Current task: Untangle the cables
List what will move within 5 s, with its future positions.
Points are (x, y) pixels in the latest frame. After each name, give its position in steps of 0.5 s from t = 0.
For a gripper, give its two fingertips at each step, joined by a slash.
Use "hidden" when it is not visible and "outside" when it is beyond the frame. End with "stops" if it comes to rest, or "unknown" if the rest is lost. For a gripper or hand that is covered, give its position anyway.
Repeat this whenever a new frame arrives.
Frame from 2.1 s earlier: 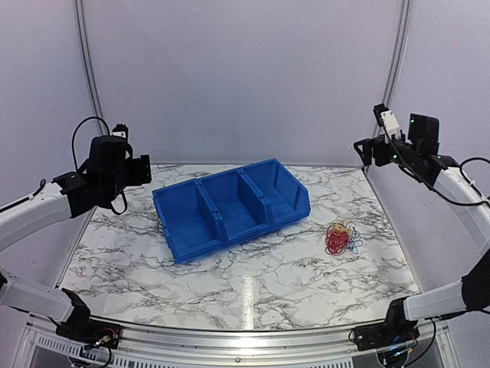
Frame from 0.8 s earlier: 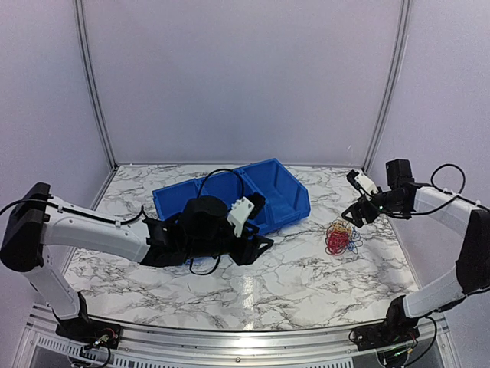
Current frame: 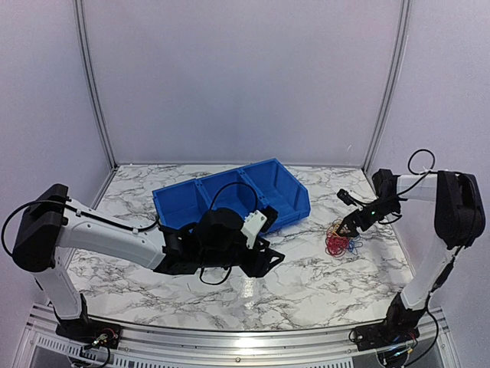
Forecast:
blue cable: (351, 236) (328, 251) (315, 254) (314, 252) (314, 252) (314, 252) (314, 252) (313, 251) (311, 246) (306, 242) (298, 239)
blue cable: (352, 238) (330, 252) (317, 255) (316, 254) (316, 254) (316, 254) (316, 254) (316, 253) (313, 249) (306, 247) (300, 246)
blue cable: (352, 240) (330, 252) (317, 254) (316, 252) (316, 252) (316, 252) (316, 252) (316, 251) (314, 248) (309, 245) (301, 244)
yellow cable bundle: (340, 230) (319, 253) (307, 264) (307, 263) stops
red cable bundle: (337, 242) (326, 260) (320, 269) (321, 268) (321, 268) (321, 268) (321, 268) (321, 268) (320, 266) (317, 262) (317, 262)
robot's left gripper: (268, 245)/(283, 258) (259, 249)/(275, 261) (257, 250)/(272, 262) (269, 245)/(285, 253) (273, 238)/(289, 244) (282, 240)/(293, 248) (286, 239)/(296, 248) (284, 240)/(294, 249) (289, 227)/(300, 236) (297, 222)/(297, 222) (284, 224)/(285, 224)
robot's right gripper: (337, 234)/(349, 225) (307, 263)/(311, 253) (314, 233)/(318, 221) (311, 235)/(315, 230) (304, 241)/(306, 236) (312, 240)/(317, 230) (309, 244)/(313, 237) (305, 239)/(306, 237) (303, 219)/(303, 219) (302, 221)/(302, 221) (301, 244)/(305, 235)

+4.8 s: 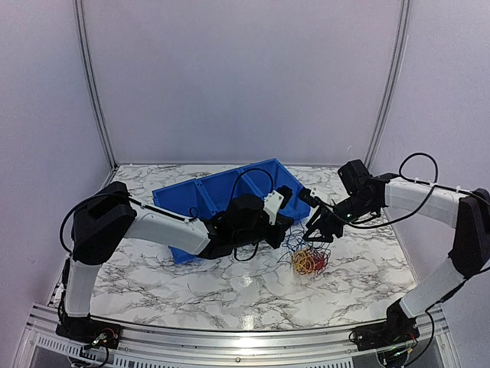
blue cable: (302, 240) (291, 237) (253, 189) (221, 120) (208, 152) (197, 201) (193, 215) (193, 217) (191, 222) (191, 235) (191, 235)
blue cable: (303, 246) (296, 246) (291, 245) (293, 243) stops
blue cable: (305, 245) (296, 243) stops
robot's left gripper: (292, 221)/(292, 221) (274, 221)/(274, 221) (250, 152)/(250, 152) (197, 55)/(197, 55) (207, 117)/(208, 117) (194, 165)/(195, 165) (182, 174)/(182, 174) (177, 181)/(178, 181) (181, 174)/(197, 180) (160, 172)/(171, 175) (224, 193)/(241, 203)
robot's right gripper: (304, 239)/(307, 227) (301, 250)/(303, 246) (303, 248)/(306, 243) (306, 245)/(310, 239) (310, 223)/(316, 212) (311, 233)/(317, 220) (312, 228)/(318, 215) (312, 229)/(318, 216) (312, 230)/(318, 217) (312, 230)/(318, 217) (311, 234)/(317, 221)

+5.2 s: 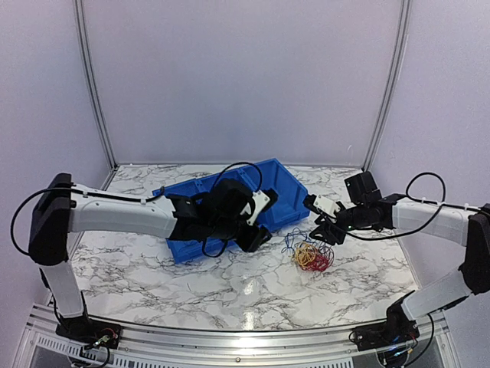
blue cable: (297, 242) (297, 243) (294, 244) (281, 241) (248, 221) (179, 178) (128, 162) (145, 133) (163, 138) (160, 124) (154, 105)
blue cable: (295, 241) (296, 242) (296, 242) (295, 241) (292, 238) stops
robot's left gripper: (257, 226)/(270, 238) (277, 249)/(284, 263) (286, 245)/(287, 245) (266, 233)/(267, 234) (222, 201)/(222, 201) (112, 125)/(113, 125) (101, 76)/(101, 76) (113, 46)/(114, 46) (136, 60)/(136, 60) (152, 49)/(153, 49) (134, 14)/(135, 14)
robot's right gripper: (310, 236)/(316, 223) (308, 247)/(312, 234) (307, 255)/(311, 242) (309, 256)/(312, 249) (307, 252)/(308, 250) (307, 251)/(308, 249) (308, 251)/(308, 249) (308, 251)/(312, 242) (306, 214)/(312, 198) (307, 243)/(312, 228) (308, 242)/(313, 228)

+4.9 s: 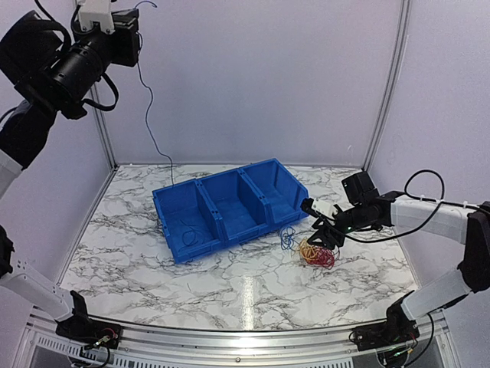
blue cable: (153, 106) (140, 112) (128, 121) (173, 117) (181, 165) (176, 204) (178, 218) stops
robot's left gripper: (136, 14)/(136, 14) (134, 60)/(135, 60) (84, 18)/(85, 18) (159, 37)/(160, 37) (168, 102)/(168, 102) (166, 152)/(166, 152) (178, 185)/(179, 185) (159, 176)/(180, 178) (146, 211)/(163, 209) (130, 188)/(152, 184) (111, 185)/(135, 183)
robot's right gripper: (308, 242)/(313, 228) (308, 244)/(313, 230) (307, 248)/(312, 234) (307, 249)/(312, 235) (308, 251)/(312, 237) (308, 253)/(312, 240) (308, 255)/(312, 242) (309, 256)/(313, 243) (307, 255)/(311, 243) (244, 178)/(247, 167) (190, 214)/(192, 206)

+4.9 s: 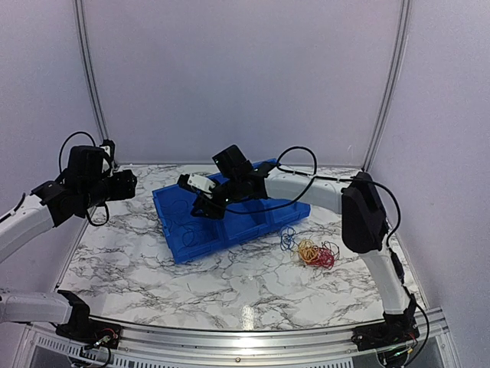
robot's left gripper: (113, 182)/(136, 180) (108, 189)/(131, 186) (108, 190)/(130, 187) (107, 190)/(130, 186) (106, 189)/(129, 185) (106, 189)/(128, 186) (128, 185)/(144, 185) (175, 206)/(189, 212) (188, 209)/(203, 215) stops
robot's right gripper: (194, 214)/(197, 206) (177, 221)/(180, 211) (169, 222)/(171, 213) (169, 221)/(169, 220) (170, 204)/(170, 204) (182, 208)/(186, 197) (262, 187)/(267, 177) (302, 221)/(306, 216) (295, 227)/(299, 221) (294, 229)/(297, 224) (293, 231)/(296, 226)

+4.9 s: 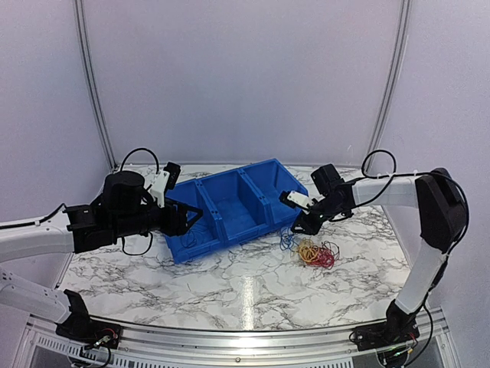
blue cable: (288, 238) (288, 238) (289, 231) (289, 222) (295, 213) (309, 164) (314, 126) (316, 154) (306, 163) (297, 171) (297, 175)
yellow cable bundle: (308, 251) (308, 251) (308, 248) (309, 246) (307, 254) (300, 267) stops
red cable bundle: (322, 255) (322, 255) (322, 255) (320, 254) (316, 256) (312, 260) stops
robot's left gripper: (187, 207)/(202, 213) (188, 210)/(203, 215) (219, 203)/(239, 210) (269, 200)/(288, 206) (297, 208)/(310, 211) (320, 234)/(327, 236) (306, 237)/(317, 239) (271, 230)/(286, 232) (254, 226)/(273, 228) (281, 228)/(298, 229) (270, 220)/(283, 216)
robot's right gripper: (293, 230)/(296, 225) (294, 229)/(294, 229) (299, 200)/(299, 200) (301, 199)/(301, 199) (305, 187)/(305, 187) (326, 108)/(326, 108) (349, 69)/(349, 69) (331, 104)/(332, 104) (319, 125)/(319, 125) (318, 125)/(318, 125) (315, 131)/(315, 131)

